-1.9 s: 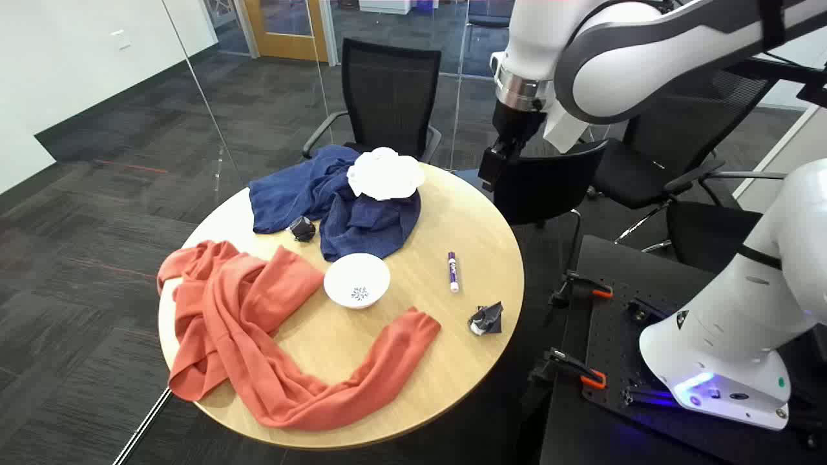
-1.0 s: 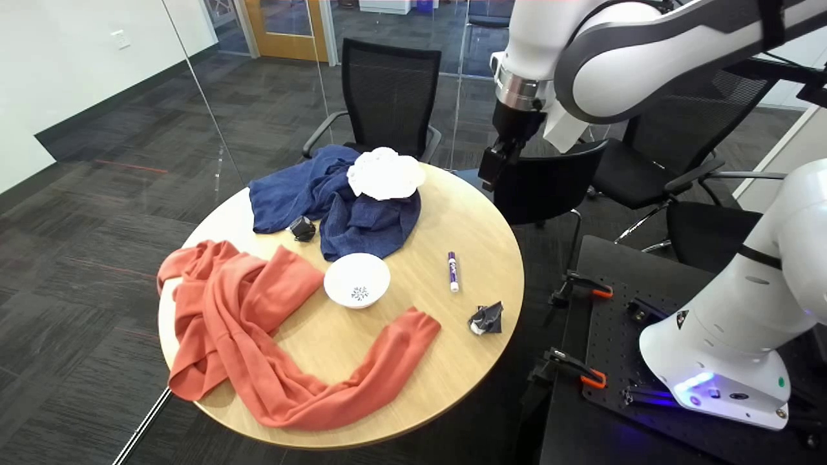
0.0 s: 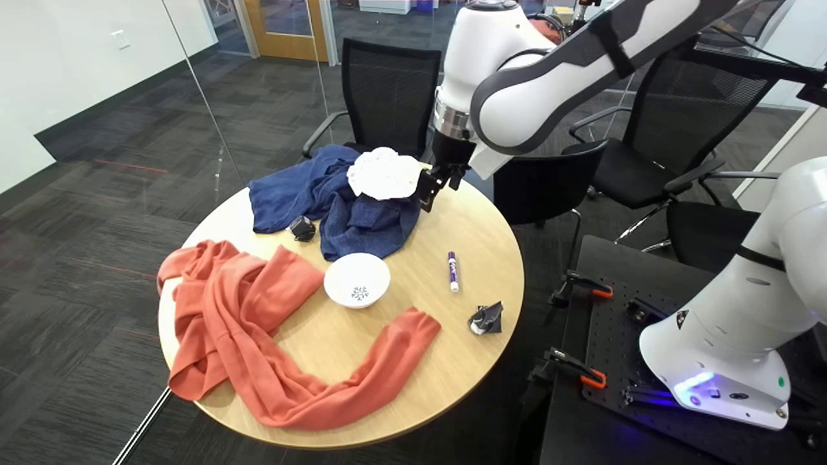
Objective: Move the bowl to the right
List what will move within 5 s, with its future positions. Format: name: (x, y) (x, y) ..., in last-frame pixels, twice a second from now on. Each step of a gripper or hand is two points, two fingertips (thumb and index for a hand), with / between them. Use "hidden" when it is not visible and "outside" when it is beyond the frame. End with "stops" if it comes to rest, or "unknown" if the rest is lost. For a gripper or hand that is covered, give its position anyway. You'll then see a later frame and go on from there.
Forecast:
hand on the right: outside (35, 158)/(30, 173) (103, 112)/(100, 124) (197, 75)/(192, 84) (283, 63)/(278, 71) (384, 44)/(383, 52) (469, 26)/(473, 32) outside outside outside outside
gripper: (451, 188)/(427, 208) (419, 212)/(393, 230) (413, 226)/(386, 243) (414, 229)/(388, 246) (408, 245)/(381, 262) (400, 254)/(373, 269) (399, 257)/(372, 272) (396, 262)/(370, 276) (386, 272)/(370, 281) (376, 277)/(374, 279) (379, 268)/(376, 269)

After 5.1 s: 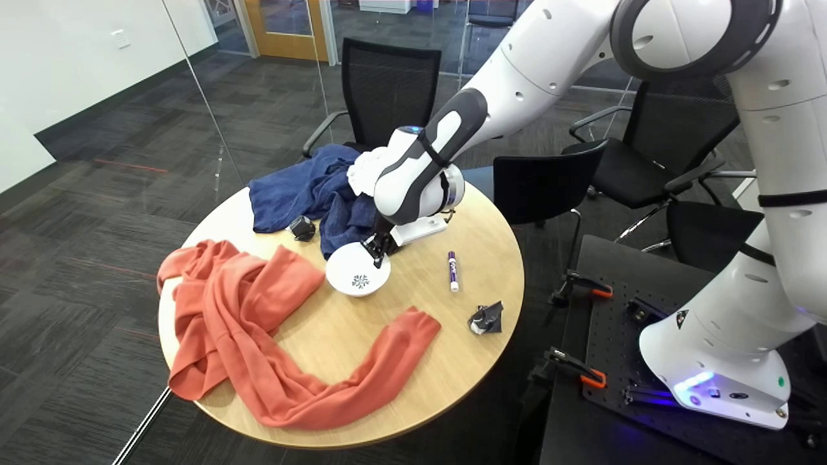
white patterned bowl: (358, 269) (380, 241) (408, 213) (423, 205) (439, 196) stops
gripper: (380, 265)/(378, 266) (402, 243)/(400, 243) (431, 220)/(429, 220) (460, 207)/(457, 206) (463, 207)/(460, 207) (474, 199)/(472, 198) (472, 199)/(470, 199) (467, 200)/(465, 199) (467, 204)/(465, 203) (472, 203)/(460, 199) (486, 189)/(459, 180)

